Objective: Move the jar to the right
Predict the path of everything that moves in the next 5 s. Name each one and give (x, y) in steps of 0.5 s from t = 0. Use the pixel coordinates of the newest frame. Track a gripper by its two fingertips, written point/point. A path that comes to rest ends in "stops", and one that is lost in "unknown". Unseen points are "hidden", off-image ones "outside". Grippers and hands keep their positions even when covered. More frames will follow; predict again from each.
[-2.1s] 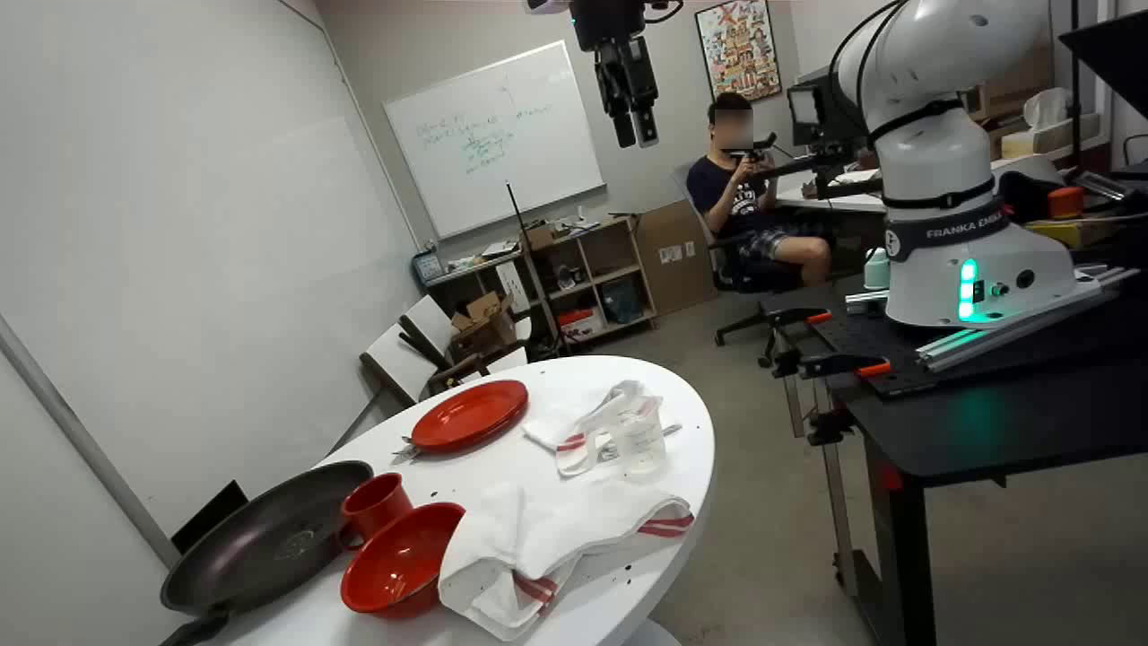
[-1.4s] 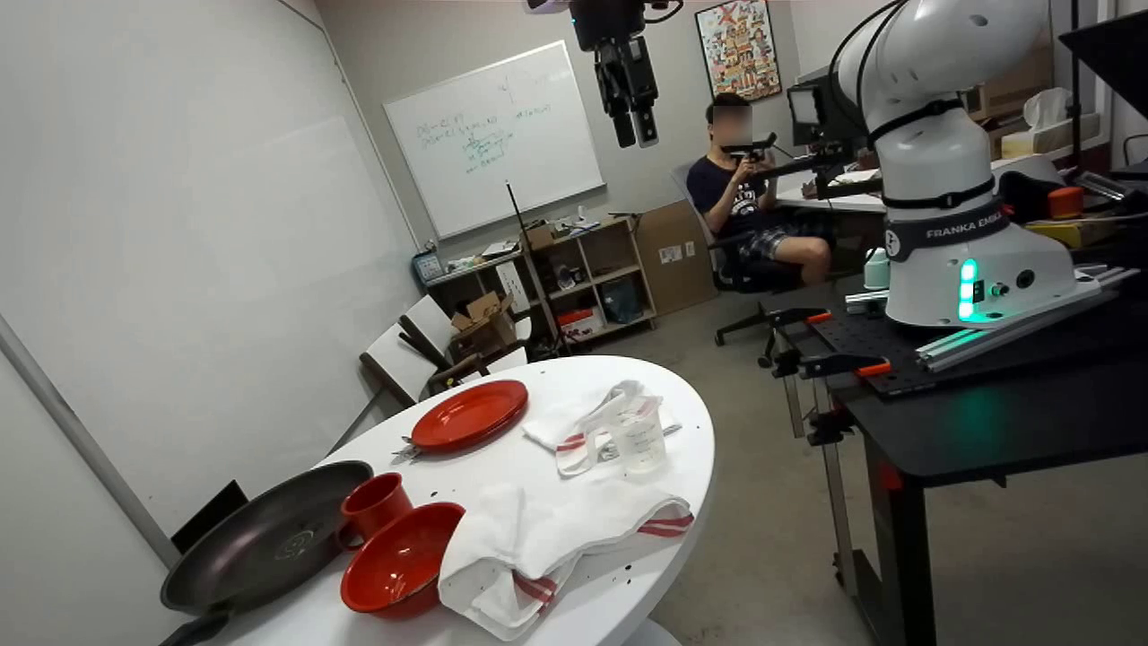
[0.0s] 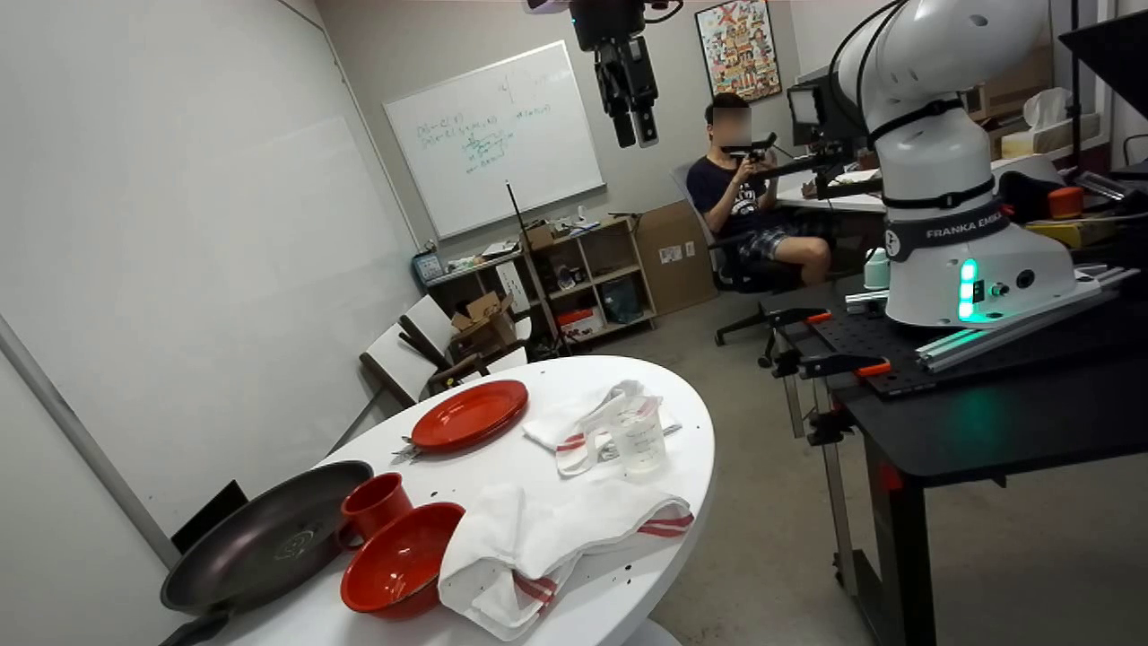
gripper: (626, 146)/(646, 147) (626, 146)/(646, 147) (627, 150)/(648, 150) (638, 191)/(668, 189) (645, 246)/(686, 245) (624, 309)/(670, 312) (604, 364)/(650, 371) (596, 383)/(639, 392) (611, 390)/(655, 397) (636, 398)/(680, 406) (652, 423)/(698, 431)

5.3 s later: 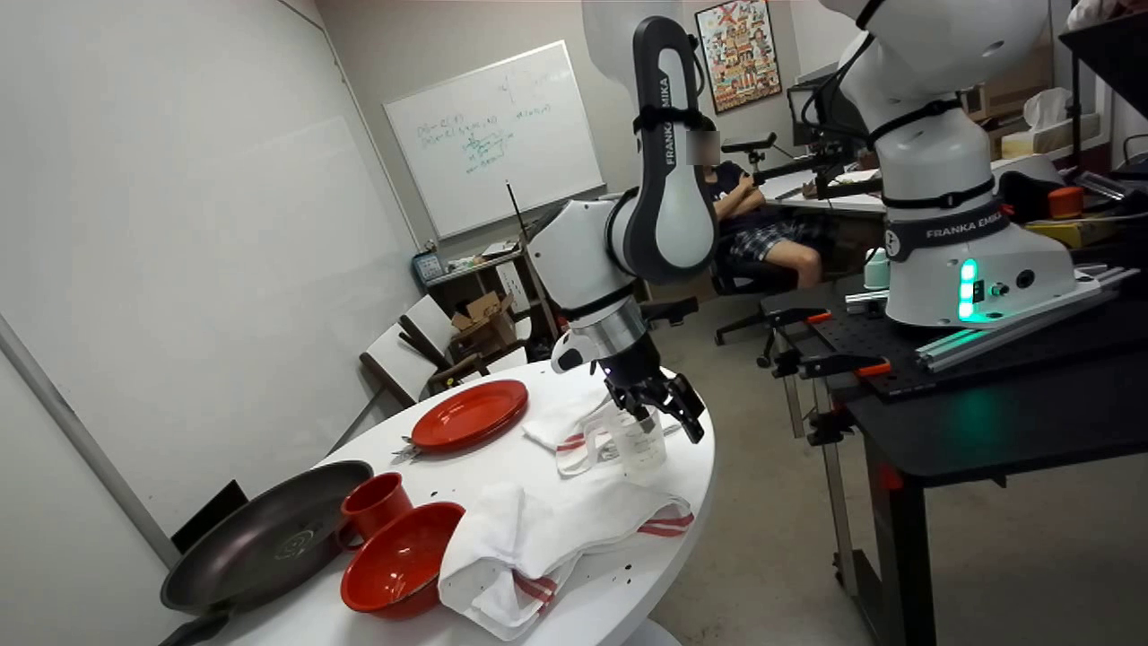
clear plastic measuring cup: (635, 440) (635, 440) (639, 445) (602, 404) (569, 362) (546, 322) (559, 312) (570, 315) (564, 326) (558, 344) (559, 360)
gripper: (649, 431)/(695, 440) (652, 443)/(681, 450) (653, 442)/(655, 443) (642, 419)/(644, 419) (574, 359)/(575, 359) (556, 324)/(557, 325) (567, 312)/(568, 312) (576, 316)/(577, 316) (578, 319)/(579, 320) (557, 351)/(557, 352) (564, 367)/(564, 368)

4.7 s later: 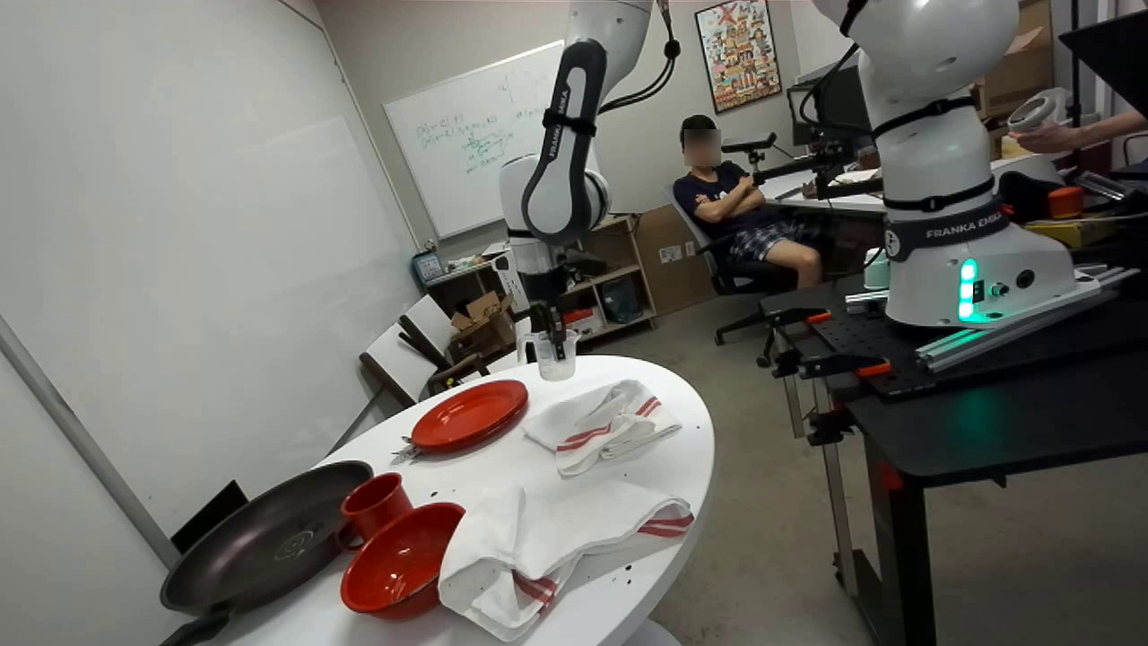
clear plastic measuring cup: (554, 355) (563, 364) (571, 360) (582, 353) (597, 362) (602, 368) stops
gripper: (559, 360)/(559, 361) (571, 369)/(571, 370) (578, 365)/(579, 366) (590, 357)/(591, 357) (602, 370)/(603, 370) (612, 378)/(613, 379) (609, 375)/(615, 380) (585, 339)/(597, 351) (548, 311)/(556, 320) (542, 278)/(567, 279) (544, 238)/(578, 232)

